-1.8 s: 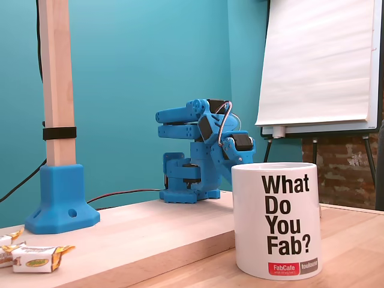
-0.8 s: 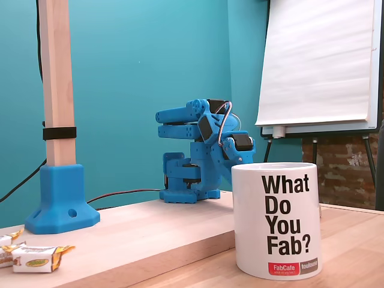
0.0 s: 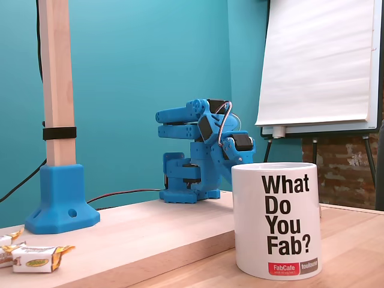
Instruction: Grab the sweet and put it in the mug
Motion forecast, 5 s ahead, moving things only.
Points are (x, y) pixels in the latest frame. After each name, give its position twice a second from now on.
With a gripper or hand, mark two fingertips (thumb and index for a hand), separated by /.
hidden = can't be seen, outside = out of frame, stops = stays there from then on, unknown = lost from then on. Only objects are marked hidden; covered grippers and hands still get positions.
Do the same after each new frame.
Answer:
white and gold wrapped sweet: (38, 259) (36, 259) (33, 260) (109, 236) (179, 216) hidden (185, 214) (185, 214) (185, 214) (142, 218) (87, 223)
white printed mug: (277, 220) (277, 220) (277, 220) (277, 220) (277, 220) (187, 232) (104, 238) (89, 239) (73, 240) hidden hidden
human hand: outside outside outside outside (172, 214)/(216, 185) (121, 213)/(153, 181) outside (166, 143)/(172, 192) outside outside outside

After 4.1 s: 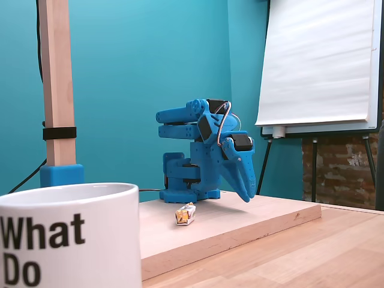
white and gold wrapped sweet: (185, 214) (131, 219) (76, 223) (44, 226) hidden hidden hidden hidden hidden hidden hidden

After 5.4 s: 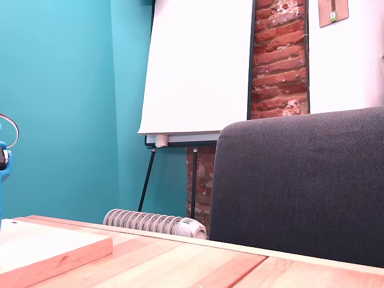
white and gold wrapped sweet: hidden hidden hidden hidden hidden hidden hidden (167, 224) (159, 223) (152, 222) (152, 222)

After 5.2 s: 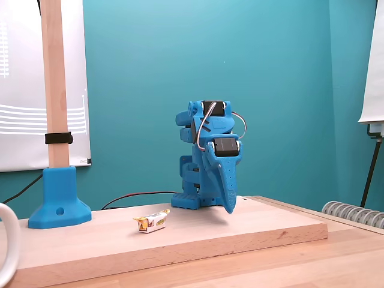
gripper: (229, 212)/(230, 211) (229, 212)/(230, 211) (229, 212)/(230, 211) (230, 210)/(230, 209) (235, 168)/(236, 165) (237, 131)/(238, 128) (237, 131)/(237, 127) (240, 82)/(241, 78) (244, 134)/(245, 131) (186, 152)/(183, 150) (150, 161)/(147, 160)

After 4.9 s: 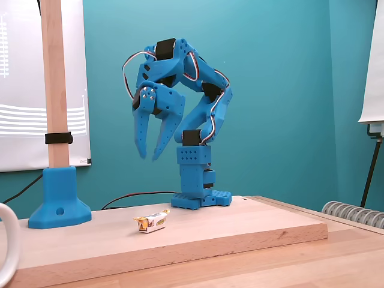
gripper: (151, 160)/(147, 159) (151, 164)/(147, 164) (151, 188)/(147, 188) (143, 180)/(139, 180) (143, 188)/(139, 187) (134, 201)/(130, 200) (150, 203)/(146, 203) (164, 212)/(159, 212) (165, 213)/(161, 213) (164, 214)/(146, 214) (165, 215)/(144, 215)

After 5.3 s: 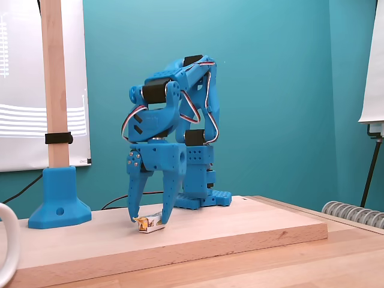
white and gold wrapped sweet: (152, 222) (152, 222) (153, 222) (153, 223) (153, 223) (152, 223) (131, 175) (121, 113) (96, 74) (72, 73) (72, 78)
gripper: (163, 223)/(142, 222) (161, 231)/(140, 230) (161, 230)/(154, 230) (162, 230)/(155, 230) (162, 230)/(155, 230) (162, 230)/(155, 230) (134, 175)/(126, 174) (129, 142)/(121, 141) (109, 75)/(103, 69) (73, 83)/(67, 76) (61, 80)/(55, 73)

